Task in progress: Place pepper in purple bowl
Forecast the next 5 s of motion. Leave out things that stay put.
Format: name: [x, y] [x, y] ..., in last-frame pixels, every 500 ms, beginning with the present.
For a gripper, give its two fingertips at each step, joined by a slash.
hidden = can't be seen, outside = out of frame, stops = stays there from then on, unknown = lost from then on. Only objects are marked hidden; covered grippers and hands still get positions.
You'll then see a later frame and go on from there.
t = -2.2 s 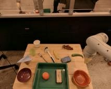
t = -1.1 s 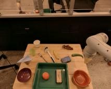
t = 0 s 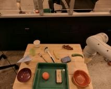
robot's right gripper: [85, 63]/[82, 54] [85, 63]/[82, 54] [84, 61]/[82, 52] [81, 60]/[79, 51] [80, 59]/[78, 51] [80, 59]/[78, 50] [82, 57]/[81, 49] [81, 56]/[80, 48] [81, 57]/[80, 49] [81, 57]/[80, 50] [80, 58]/[79, 51]

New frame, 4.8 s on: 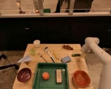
green pepper: [78, 55] [78, 55] [78, 56] [77, 55] [76, 54] [72, 54] [69, 55] [65, 55] [64, 56] [55, 56] [48, 58]
robot's right gripper: [81, 58]/[80, 51] [80, 58]/[79, 51] [79, 56]/[79, 54] [80, 54]/[80, 54] [78, 53]/[78, 52] [72, 52]/[72, 52] [67, 53]/[67, 52] [67, 53]/[67, 52] [66, 53]/[66, 52] [56, 54]/[56, 53] [49, 55]/[48, 55]

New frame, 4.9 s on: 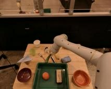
green pepper: [49, 58] [44, 60] [42, 62] [41, 62] [36, 62] [29, 65] [25, 68] [24, 70] [23, 71] stops
robot's right gripper: [50, 55]/[49, 54] [45, 57]/[44, 57] [42, 59]/[41, 59] [42, 59]/[41, 59] [37, 59]/[36, 59] [28, 61]/[27, 60] [24, 64]/[24, 64] [23, 66]/[22, 66] stops

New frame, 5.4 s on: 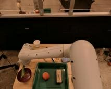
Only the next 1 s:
robot's right gripper: [23, 66]/[22, 66] [24, 66]/[21, 66] [28, 67]/[17, 65]

